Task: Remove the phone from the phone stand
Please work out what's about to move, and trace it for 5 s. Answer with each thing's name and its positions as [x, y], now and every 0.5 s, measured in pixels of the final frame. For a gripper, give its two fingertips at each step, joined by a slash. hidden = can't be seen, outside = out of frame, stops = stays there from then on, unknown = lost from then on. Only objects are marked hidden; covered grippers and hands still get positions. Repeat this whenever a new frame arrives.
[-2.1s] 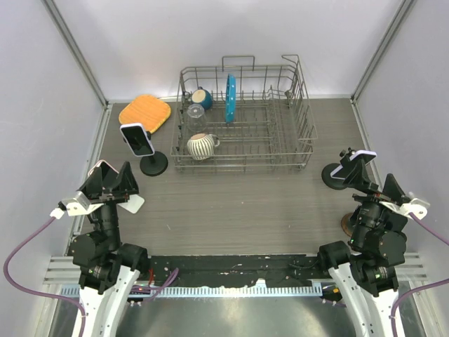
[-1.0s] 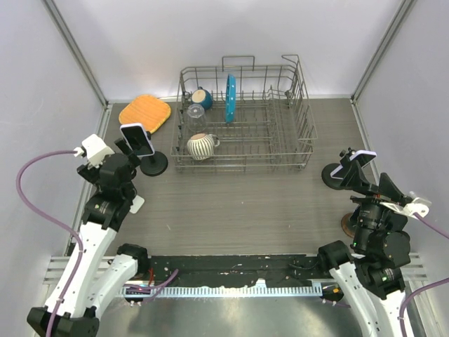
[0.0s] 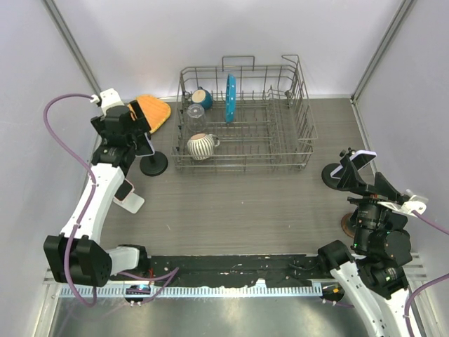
phone in lavender case: [138, 140] [138, 140] [138, 140] [139, 142] [159, 162] [194, 184] [218, 188] [223, 193] [224, 195] stops
black round-base phone stand: [149, 154] [149, 154] [149, 154] [151, 157] [169, 177] [204, 200] [225, 207] [230, 212] stops
robot's left gripper: [113, 130]/[139, 119] [118, 126]/[144, 120] [120, 128]/[146, 123] [128, 129]/[149, 126] [134, 142]/[156, 143] [186, 162]/[202, 173] [222, 166]/[233, 183] [229, 175]/[234, 195] [231, 177]/[236, 197] [229, 171]/[234, 197] [227, 168]/[234, 193]
robot's right gripper: [350, 161]/[377, 170] [350, 161]/[377, 171] [350, 161]/[377, 170] [349, 161]/[377, 170] [347, 161]/[375, 169] [318, 160]/[347, 157] [269, 175]/[288, 162] [254, 192]/[264, 175] [244, 202]/[250, 184] [237, 213]/[240, 194] [233, 211]/[235, 195]

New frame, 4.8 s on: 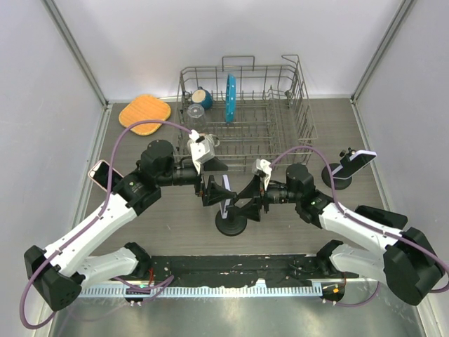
phone in lavender case: [225, 196] [225, 196] [223, 191] [224, 188] [223, 185] [223, 184] [223, 183] [224, 185] stops
black round-base phone stand: [231, 213] [231, 213] [227, 213] [227, 208] [225, 204] [225, 203] [225, 203] [227, 205] [231, 208] [234, 210] [235, 209]
robot's left gripper: [228, 170]/[234, 195] [222, 166]/[231, 190] [216, 161]/[229, 184] [214, 162]/[228, 178] [216, 165]/[230, 180] [223, 172]/[229, 178] [226, 175]/[228, 177] [226, 175]/[228, 178] [226, 180]/[228, 182] [223, 181]/[225, 183] [219, 179]/[222, 180]
robot's right gripper: [235, 213]/[237, 197] [231, 206]/[231, 198] [229, 200]/[229, 199] [228, 197]/[228, 197] [226, 194]/[227, 193] [225, 193]/[226, 193] [220, 197]/[230, 187] [223, 191]/[224, 190] [228, 195]/[228, 194] stops

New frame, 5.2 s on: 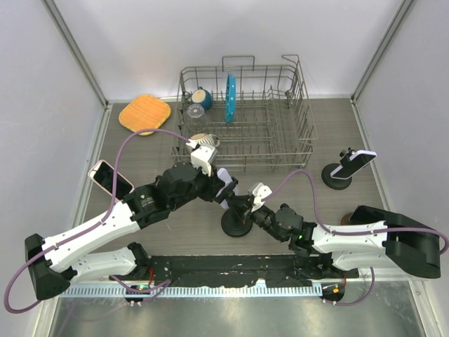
phone in lavender case: [224, 188] [223, 188] hidden hidden hidden hidden hidden hidden [181, 180] [190, 183] [193, 184]
black round-base phone stand: [235, 209] [236, 208] [241, 206] [247, 202] [264, 192] [281, 181] [284, 177] stops
robot's left gripper: [218, 178]/[221, 180] [215, 178]/[218, 179] [164, 168]/[167, 168] [161, 166]/[164, 166] [166, 167]/[169, 168] [168, 167]/[172, 168] [168, 168]/[172, 169] [170, 169]/[174, 169] [176, 174]/[179, 173] [184, 179]/[187, 177] [187, 180]/[189, 179]
robot's right gripper: [229, 196]/[230, 195] [229, 196]/[230, 195] [240, 190]/[241, 189] [247, 188]/[248, 187] [265, 180]/[266, 180] [291, 165]/[292, 165] [276, 165]/[301, 165] [281, 169]/[306, 167] [236, 191]/[257, 174] [199, 213]/[214, 190] [194, 198]/[203, 187]

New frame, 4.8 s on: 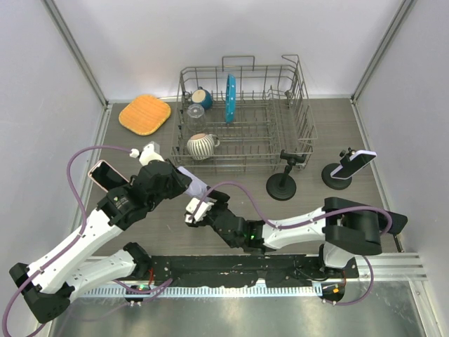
phone in lavender case: [193, 183] [193, 187] [199, 185] [199, 198] [191, 199] stops
robot's left gripper: [186, 180]/[189, 178] [178, 181]/[191, 173] [144, 163]/[170, 160] [134, 167]/[162, 167] [125, 167]/[153, 164] stops
robot's right gripper: [194, 204]/[207, 187] [200, 192]/[202, 190] [206, 199]/[208, 197] [203, 208]/[205, 207] [188, 209]/[190, 209] [181, 208]/[184, 209] [176, 202]/[187, 208] [179, 201]/[194, 206] [195, 200]/[215, 202] [205, 190]/[226, 183] [265, 148]/[293, 147]

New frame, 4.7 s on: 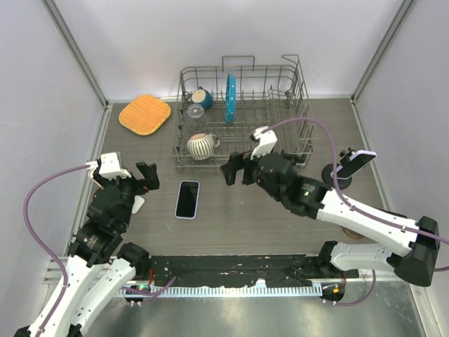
phone in lavender case: [354, 164] [354, 164] [354, 164] [354, 164] [356, 168] [355, 175] [347, 181] [316, 180] [288, 182] [258, 184] [237, 186]
black round-base phone stand: [340, 170] [340, 170] [340, 170] [340, 170] [339, 172] [335, 179] [326, 186] [293, 191] [268, 196] [243, 200] [227, 202]
robot's left gripper: [126, 168]/[154, 163] [129, 167]/[156, 164] [129, 168]/[156, 164] [129, 168]/[156, 164] [129, 168]/[156, 165] [130, 168]/[157, 165] [132, 168]/[158, 165] [133, 168]/[160, 166] [139, 168]/[166, 167] [162, 168]/[186, 176] [189, 171]/[207, 182]
robot's right gripper: [223, 166]/[247, 159] [314, 141]/[344, 148] [351, 145]/[375, 161] [355, 151]/[369, 162] [364, 155]/[367, 159] [366, 165]/[370, 167] [353, 167]/[357, 168] [320, 170]/[323, 169] [296, 170]/[299, 169] [253, 179]/[255, 177] [231, 178]/[234, 176]

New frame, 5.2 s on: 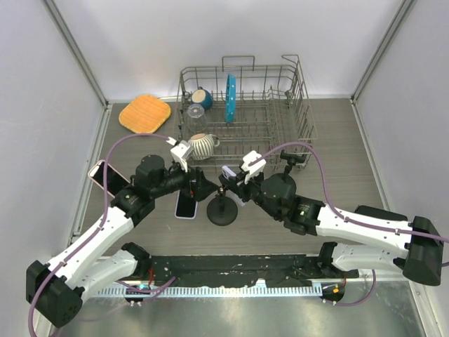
phone in lavender case: [234, 185] [234, 185] [232, 185] [233, 186] [231, 188] [229, 187] [228, 187] [227, 187] [225, 187] [226, 189] [225, 193]
black round-base phone stand: [224, 201] [224, 201] [223, 201] [222, 201] [220, 203] [220, 204] [220, 204] [219, 204] [218, 205] [217, 207] [218, 213]
robot's left gripper: [202, 174]/[218, 186] [215, 178]/[228, 190] [221, 185]/[231, 195] [224, 189]/[229, 193] [221, 191]/[226, 195] [220, 190]/[225, 194] [219, 191]/[225, 195] [219, 191]/[224, 195] [219, 191]/[224, 195] stops
robot's right gripper: [230, 177]/[233, 175] [231, 178]/[234, 175] [230, 177]/[233, 175] [232, 179]/[235, 177] [230, 185]/[233, 183] [222, 194]/[240, 183] [224, 180]/[244, 170] [223, 178]/[239, 170] [221, 177]/[232, 171] [223, 180]/[226, 179] [226, 184]/[229, 183]

